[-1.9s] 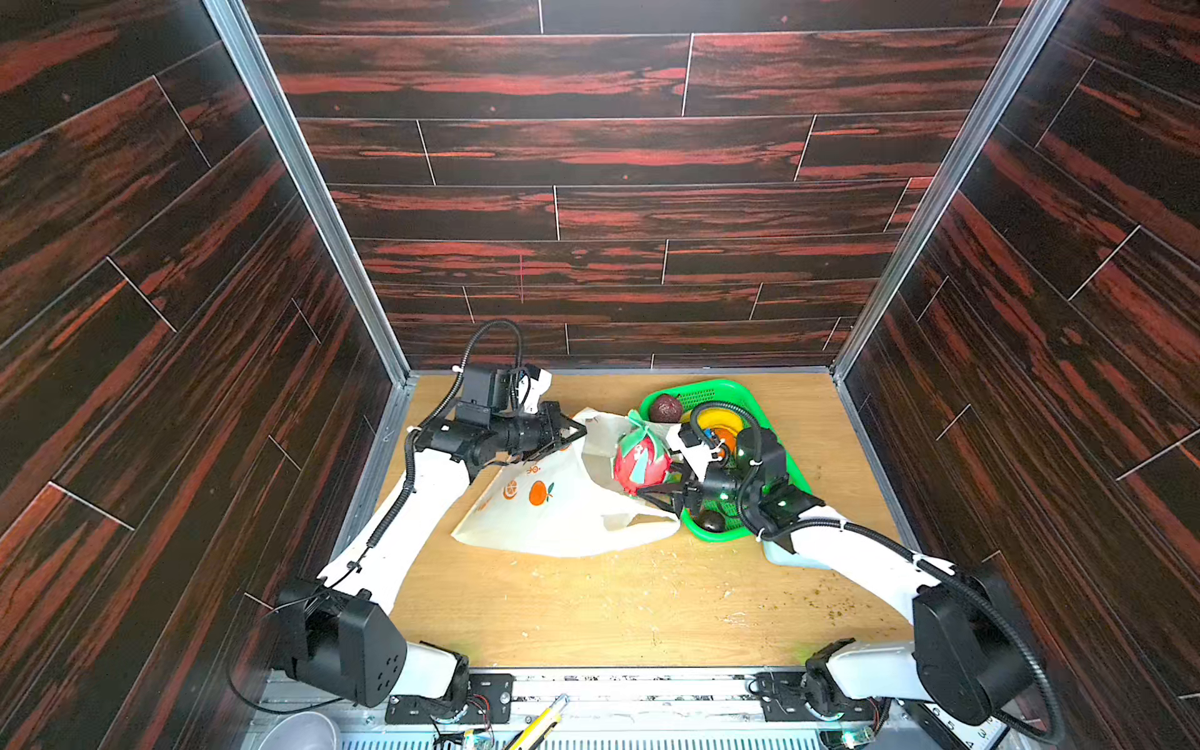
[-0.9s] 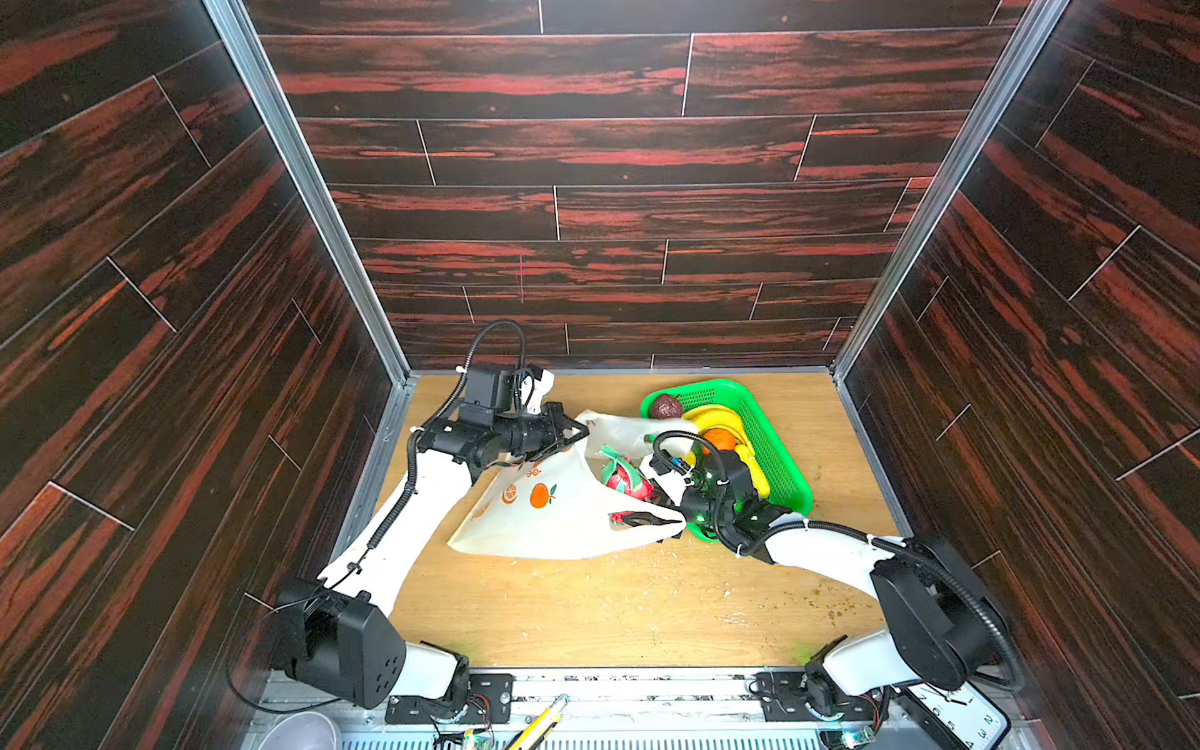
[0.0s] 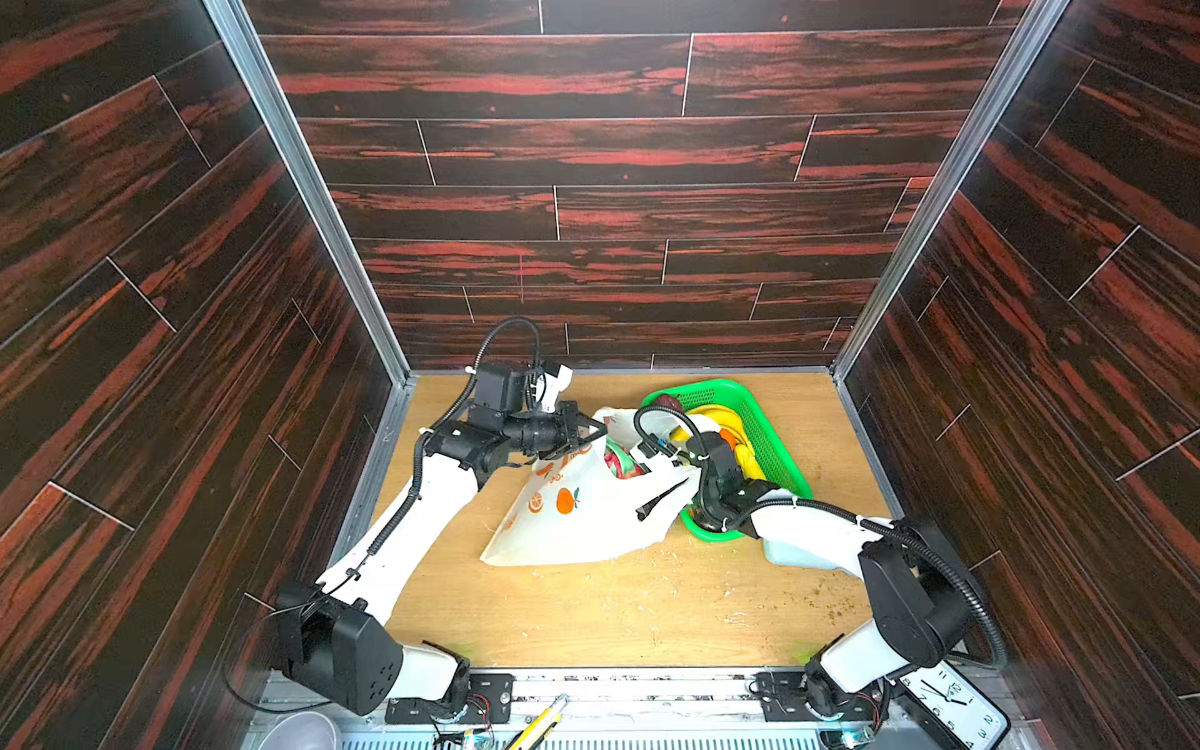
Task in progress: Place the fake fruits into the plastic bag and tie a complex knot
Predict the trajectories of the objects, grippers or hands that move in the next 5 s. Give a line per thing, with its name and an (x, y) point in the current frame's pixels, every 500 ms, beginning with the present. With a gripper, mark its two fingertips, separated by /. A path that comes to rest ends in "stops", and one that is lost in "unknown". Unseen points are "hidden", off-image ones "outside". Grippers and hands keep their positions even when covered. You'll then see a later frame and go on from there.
robot's left gripper: (607, 431)/(607, 431) (614, 430)/(615, 430) (622, 439)/(622, 439) (621, 448)/(621, 447) (605, 444)/(606, 444) (602, 451)/(602, 451) (589, 443)/(589, 443) stops
robot's right gripper: (620, 504)/(639, 479) (619, 499)/(640, 477) (614, 496)/(637, 469) (616, 494)/(639, 466) (640, 502)/(658, 483) (654, 498)/(670, 486) (672, 496)/(691, 484) (717, 481)/(745, 474) (714, 468)/(746, 476) (701, 459)/(732, 466) (701, 466)/(729, 472)

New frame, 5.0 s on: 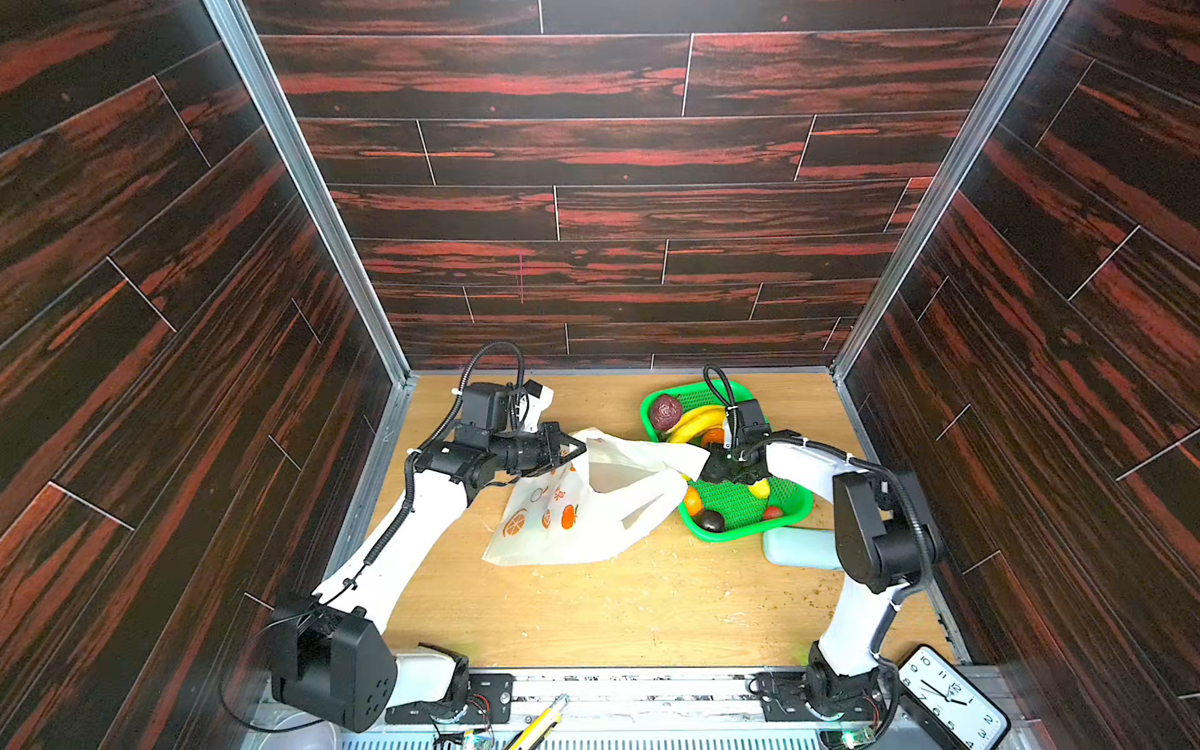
dark brown fruit: (713, 469) (714, 469) (720, 468) (730, 469) (727, 484) (690, 509) (655, 481) (625, 469) (610, 470) (604, 478) (605, 481)
robot's right gripper: (701, 466)/(729, 472) (706, 471)/(725, 475) (709, 474)/(730, 477) (718, 464)/(739, 466) (716, 483)/(735, 481) (665, 507)/(679, 498) (636, 475)/(647, 463) (601, 477)/(612, 465) (593, 476)/(604, 464) (590, 472)/(609, 456) (597, 476)/(618, 461)

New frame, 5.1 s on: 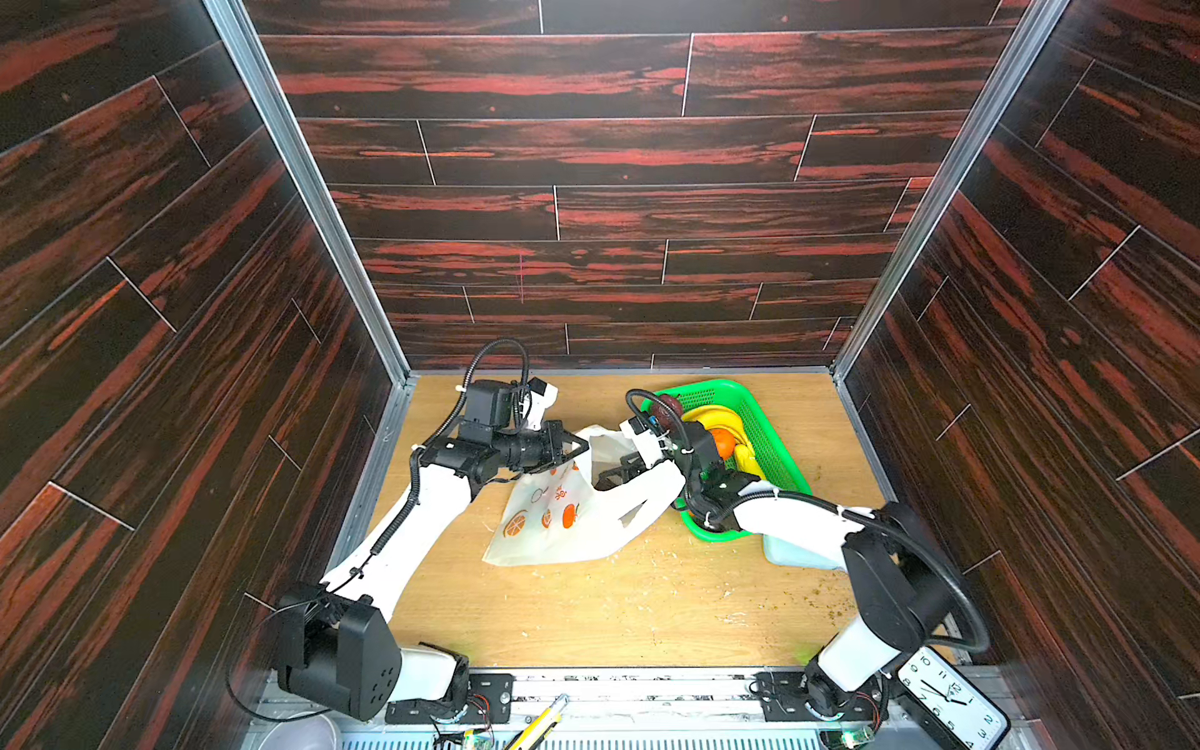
small yellow-orange fruit: hidden hidden hidden hidden (692, 501) (692, 501) (693, 501) (699, 499) (707, 494) (717, 492) (723, 494)
robot's right gripper: (601, 477)/(621, 462) (625, 488)/(638, 479) (654, 487)/(662, 483) (670, 500)/(681, 494) (703, 476)/(733, 468) (705, 486)/(735, 489) (684, 492)/(709, 494) (684, 500)/(709, 501) (700, 493)/(728, 492) stops

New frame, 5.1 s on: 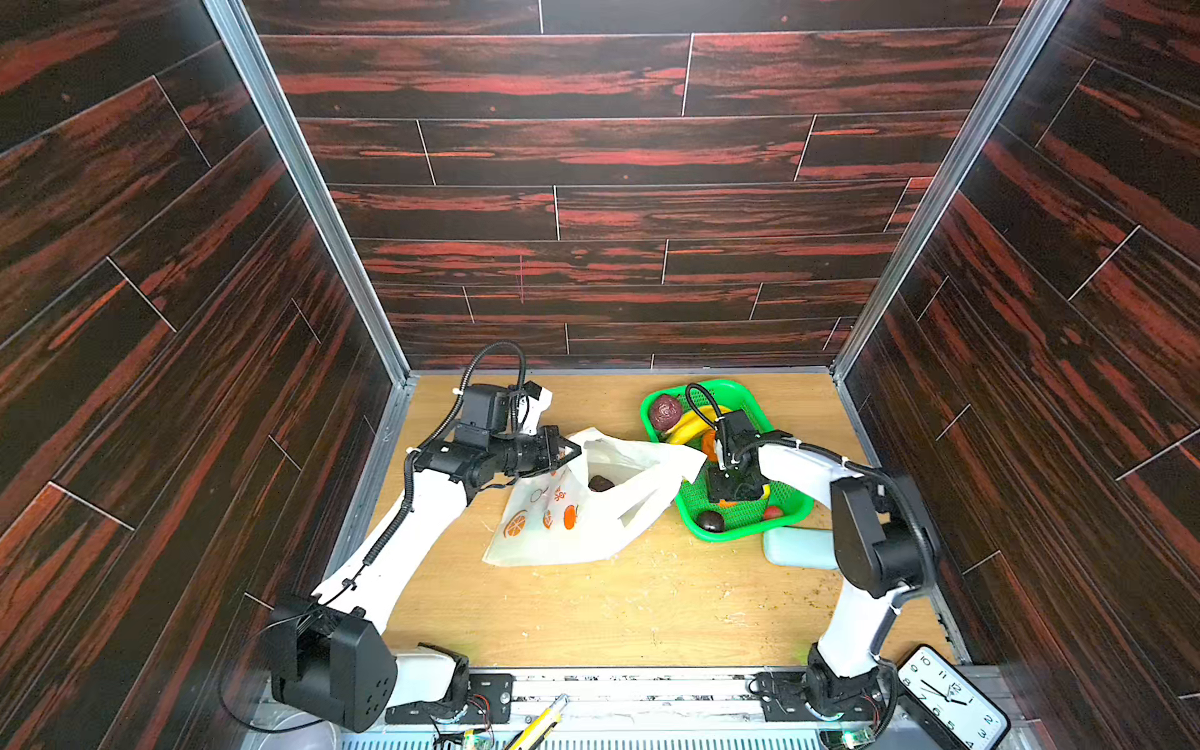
small yellow-orange fruit: (724, 495) (732, 472) (711, 443) (644, 444) (604, 464) (600, 475) hidden hidden hidden hidden hidden
robot's right gripper: (712, 497)/(736, 495) (724, 478)/(750, 479) (707, 435)/(732, 434) (612, 440)/(635, 431) (590, 473)/(612, 464) (590, 478)/(612, 470) (579, 467)/(600, 457) (575, 465)/(602, 454) (577, 464)/(607, 452) (589, 450)/(621, 438) (623, 425)/(657, 413)

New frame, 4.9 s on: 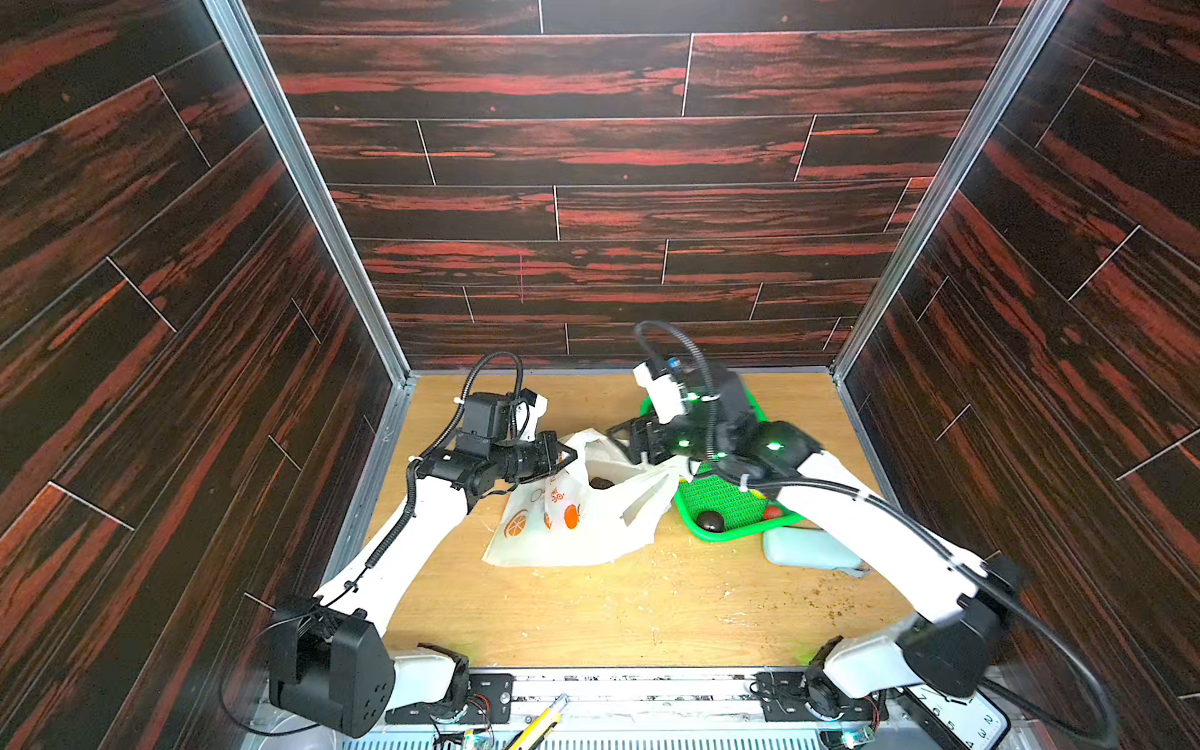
yellow lemon: hidden (684, 467) (683, 468) (682, 469) (685, 469) (689, 466) (698, 457) (710, 445) (707, 424) (657, 399) (599, 431)
robot's right gripper: (610, 433)/(642, 420) (720, 429)/(759, 434) (691, 464)/(722, 475) (673, 458)/(703, 470) (669, 464)/(701, 472) (675, 465)/(703, 469) (682, 466)/(703, 469) (698, 458)/(721, 460) (706, 426)/(731, 428) (639, 408)/(664, 403) (586, 446)/(609, 437)

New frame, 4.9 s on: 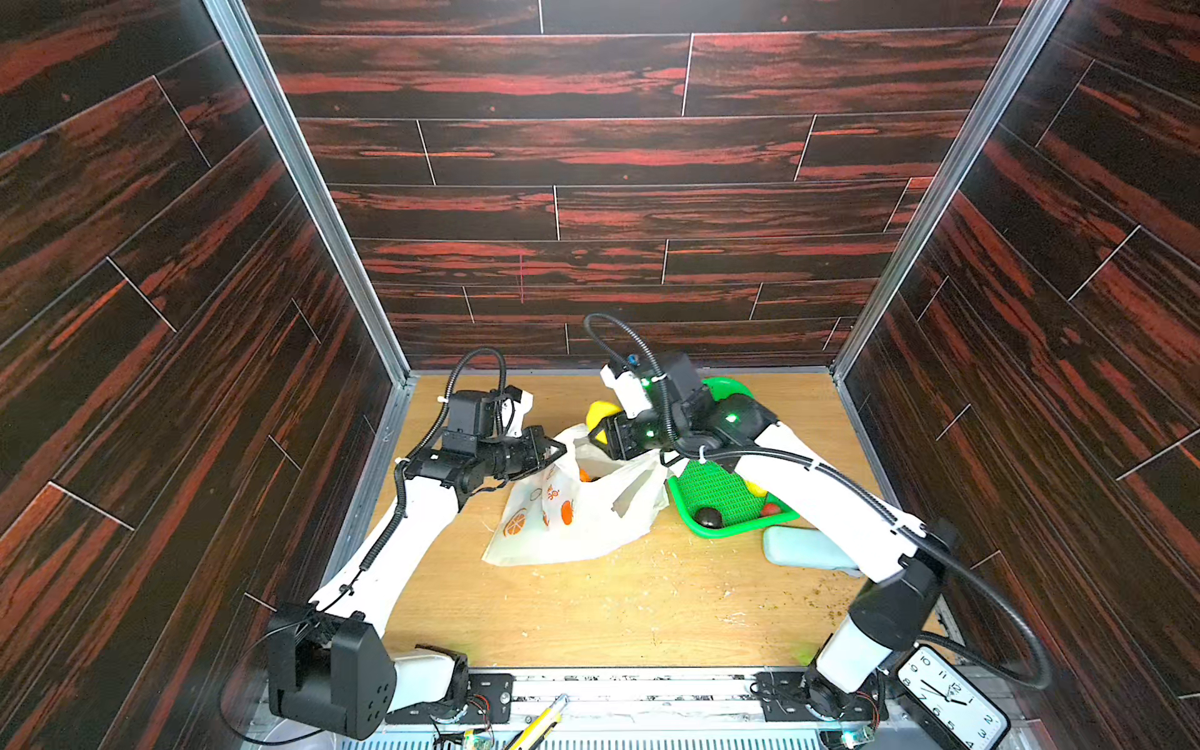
yellow lemon: (604, 422) (587, 457) (583, 458) (578, 459) (564, 473) (562, 472) (567, 465) stops
robot's right gripper: (592, 437)/(615, 429) (580, 475)/(601, 466) (580, 475)/(601, 467) (567, 473)/(587, 467) (557, 474)/(581, 467) (567, 475)/(595, 467) (574, 460)/(603, 450) (589, 426)/(614, 412) (684, 448)/(702, 431) (682, 466)/(691, 450) (677, 456)/(684, 448)

